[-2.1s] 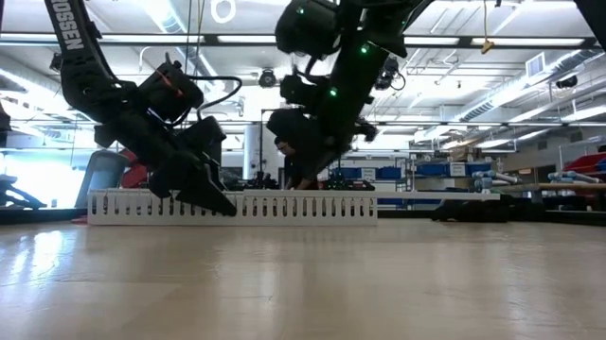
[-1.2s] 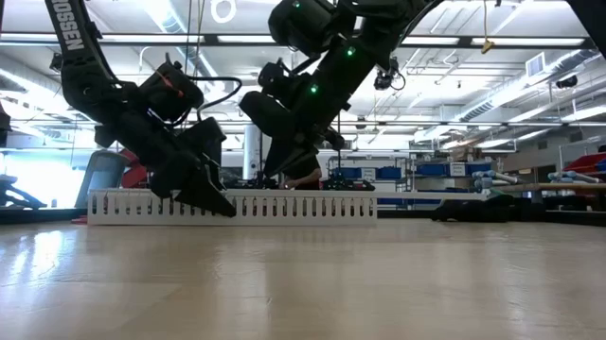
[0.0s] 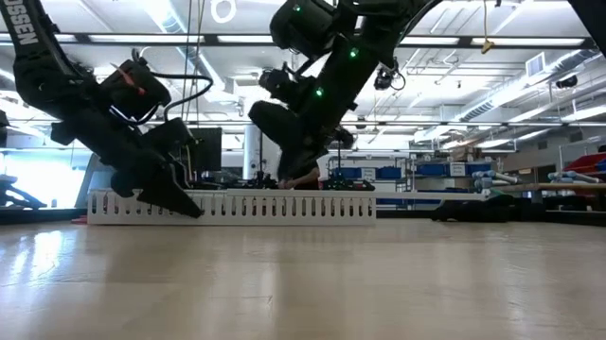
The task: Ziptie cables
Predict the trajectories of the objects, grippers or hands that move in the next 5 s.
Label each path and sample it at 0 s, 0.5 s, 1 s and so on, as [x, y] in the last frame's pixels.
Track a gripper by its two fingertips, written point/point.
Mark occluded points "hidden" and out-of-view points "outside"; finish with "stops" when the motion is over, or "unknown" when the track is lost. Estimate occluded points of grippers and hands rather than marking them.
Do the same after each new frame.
white slotted cable duct: [232, 208] [231, 208] [233, 208] [234, 208] [234, 208] [234, 208] [245, 206] [279, 207] [293, 208] [304, 209] [304, 209]
long white duct cover: [357, 195] [319, 194] [321, 194] [322, 194] [322, 194] [322, 194] [330, 190] [362, 194] [373, 194] [383, 195] [383, 195]
robot's left gripper: [205, 212]/[200, 215] [205, 211]/[201, 214] [209, 207]/[205, 210] [208, 209]/[202, 212] [184, 203]/[178, 203] [174, 216]/[168, 217] [184, 205]/[180, 205] [218, 210]/[216, 211] [241, 218]/[242, 219] stops
robot's right gripper: [276, 175]/[276, 175] [274, 193]/[274, 193] [252, 160]/[252, 160] [255, 165]/[255, 165] [262, 171]/[262, 171] [273, 173]/[273, 173] [310, 175]/[310, 175] [340, 161]/[340, 161] [350, 183]/[350, 183] [310, 156]/[310, 156] [316, 211]/[316, 211]

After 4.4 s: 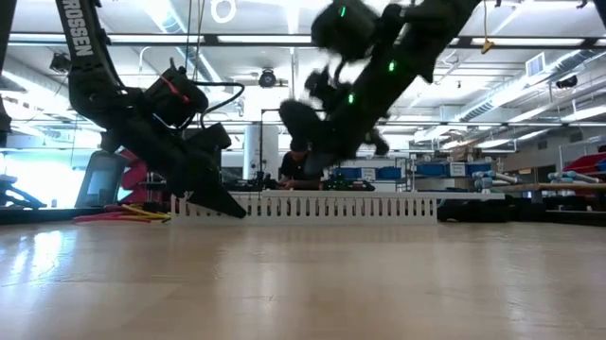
long white duct cover: [383, 195] [383, 195] [383, 195] [371, 194] [352, 194] [347, 194] [347, 194] [347, 194] [347, 194] [343, 194] [337, 194]
robot's left gripper: [241, 217]/[242, 219] [242, 217]/[242, 218] [242, 216]/[243, 218] [242, 216]/[243, 217] [242, 217]/[242, 218] [246, 202]/[244, 200] [212, 205]/[208, 204] [194, 214]/[190, 216] stops
robot's right gripper: [303, 175]/[303, 175] [353, 197]/[353, 197] [299, 166]/[299, 166] [298, 197]/[298, 197] [288, 148]/[288, 148] [288, 144]/[288, 144] [290, 147]/[290, 147] [290, 149]/[290, 149] [299, 157]/[299, 157] [335, 182]/[335, 182] [289, 180]/[289, 180]

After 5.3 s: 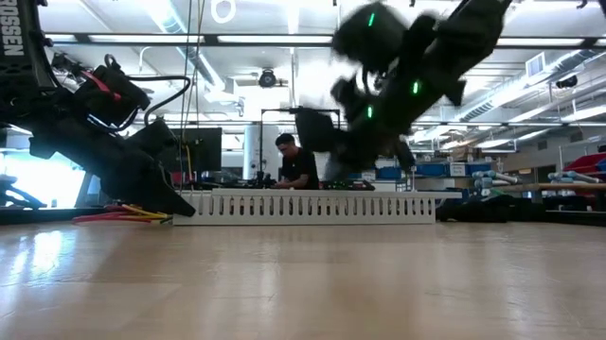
long white duct cover: [337, 194] [321, 193] [313, 193] [311, 193] [311, 193] [309, 192] [307, 192] stops
robot's left gripper: [195, 214]/[193, 215] [195, 214]/[193, 214] [196, 214]/[193, 214] [195, 214]/[193, 214] [195, 214]/[193, 214] [195, 215]/[189, 214] [195, 215]/[189, 214] [195, 216]/[188, 215] [200, 206]/[192, 198] [199, 162]/[190, 150] [170, 98]/[163, 80]
robot's right gripper: [322, 172]/[322, 172] [280, 179]/[280, 179] [291, 210]/[291, 210] [296, 170]/[296, 170] [275, 193]/[275, 193] [311, 179]/[311, 179] [277, 177]/[277, 177] [282, 141]/[282, 141] [288, 134]/[288, 134] [313, 135]/[313, 135] [346, 132]/[346, 132]

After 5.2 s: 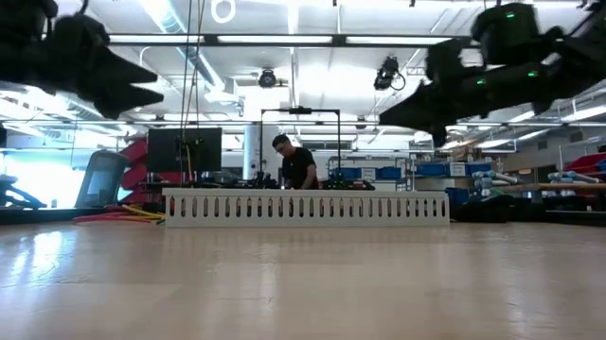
robot's left gripper: [164, 98]/[157, 79] [170, 114]/[169, 97] [169, 114]/[170, 100] [169, 114]/[170, 100] [170, 115]/[170, 103] [169, 118]/[171, 106] [172, 136]/[174, 127] [176, 113]/[179, 100] stops
robot's right gripper: [376, 118]/[376, 118] [425, 108]/[425, 108] [434, 86]/[434, 86] [462, 105]/[462, 105] stops

